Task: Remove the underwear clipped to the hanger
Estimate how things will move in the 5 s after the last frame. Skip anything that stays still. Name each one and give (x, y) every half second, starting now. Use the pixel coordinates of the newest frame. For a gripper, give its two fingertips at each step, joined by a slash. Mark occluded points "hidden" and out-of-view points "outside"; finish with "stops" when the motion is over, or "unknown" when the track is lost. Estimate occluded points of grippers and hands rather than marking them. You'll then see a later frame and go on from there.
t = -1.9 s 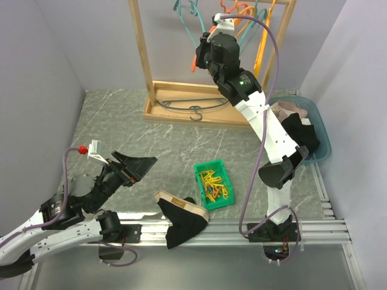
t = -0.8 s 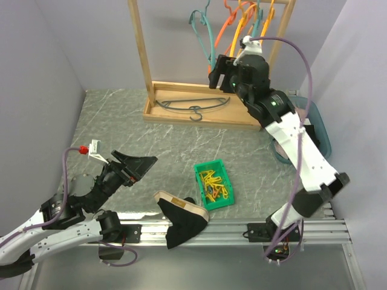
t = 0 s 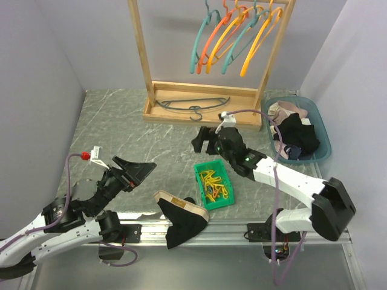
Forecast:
black underwear with beige waistband: (183, 218) (183, 218) (191, 205) (211, 170) (232, 140) (258, 129) (283, 117) (291, 114) stops
teal hanger: (204, 36) (194, 31) (198, 32) stops
robot's left gripper: (147, 169)/(155, 163) (142, 171)/(150, 166) (138, 172)/(147, 166) (136, 171)/(145, 165) (136, 168)/(146, 161) (141, 167)/(151, 161) (142, 168)/(152, 162) (141, 169)/(151, 164) (140, 172)/(148, 167) (140, 173)/(148, 168) (138, 173)/(145, 168)
robot's right gripper: (193, 141)/(211, 141) (165, 185)/(176, 173) (176, 225)/(188, 208) (178, 204)/(178, 203) (247, 141)/(248, 141) (310, 95)/(311, 97) (292, 105)/(306, 118) (268, 102)/(282, 112) (215, 118)/(223, 124) (197, 112)/(201, 121) (194, 115)/(197, 124)

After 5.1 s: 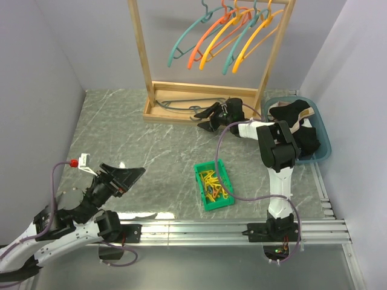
gray-blue hanger: (193, 105) (193, 105) (193, 104) (201, 97) (206, 105) (206, 126) (208, 134) (210, 140) (208, 146) (202, 155) (196, 186)
robot's left gripper: (138, 173)/(144, 168) (135, 174)/(142, 169) (134, 175)/(140, 169) (131, 175)/(136, 169) (129, 173)/(137, 167) (159, 167)/(179, 174) (166, 169)/(184, 185) (167, 170)/(184, 187) (175, 177)/(175, 177) (170, 188)/(171, 188) (159, 217)/(159, 218)
robot's right gripper: (194, 116)/(197, 125) (195, 116)/(197, 121) (197, 119)/(197, 119) (207, 113)/(207, 113) (212, 121)/(212, 121) (218, 144)/(218, 144) (220, 151)/(220, 151) (223, 159)/(223, 159) (224, 166)/(224, 166) (232, 164)/(237, 157) (241, 173)/(254, 156)

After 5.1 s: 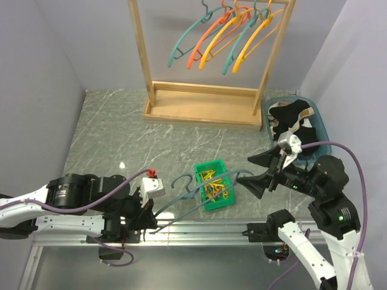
gray-blue hanger: (195, 196) (192, 184) (188, 172) (186, 125) (188, 47) (212, 32) (243, 31) (279, 35) (273, 42) (234, 36) (233, 33)
teal hanger: (197, 32) (197, 32) (197, 32) (197, 32) (197, 32) (201, 34) (218, 37) (241, 38) (257, 38) stops
orange hanger: (215, 33) (215, 33) (215, 33) (215, 33) (215, 33) (216, 34) (227, 36) (248, 38) (264, 38) stops
yellow hanger: (225, 33) (225, 33) (225, 33) (225, 33) (225, 33) (225, 33) (235, 35) (258, 39) (272, 39) stops
teal hanger: (242, 35) (242, 35) (242, 35) (242, 35) (242, 35) (242, 35) (246, 36) (265, 39) (278, 39) stops
yellow hanger: (256, 35) (256, 35) (256, 35) (256, 35) (256, 35) (256, 35) (257, 35) (272, 38) (283, 40) stops
robot's left gripper: (156, 224)/(157, 226) (151, 234)/(151, 235) (141, 206)/(147, 227) (108, 168)/(124, 173) (132, 177)/(151, 183) (132, 176)/(149, 181) (134, 176)/(151, 182) (132, 176)/(149, 182) stops
robot's right gripper: (236, 177)/(247, 158) (231, 198)/(232, 179) (227, 198)/(226, 196) (222, 153)/(224, 151) (213, 71)/(215, 71) (217, 70)/(220, 71) (246, 71)/(249, 72) (276, 78)/(279, 79) (268, 84)/(272, 85) (242, 75)/(245, 75) (234, 56)/(237, 56)

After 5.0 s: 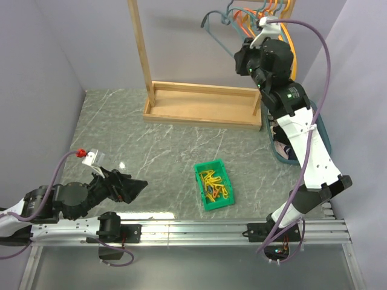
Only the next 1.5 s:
robot's left gripper: (131, 176)/(146, 181) (131, 176)/(147, 181) (132, 176)/(147, 181) (141, 173)/(156, 178)
robot's right gripper: (236, 55)/(238, 55) (238, 50)/(240, 51) (231, 76)/(249, 77) (229, 142)/(245, 135)

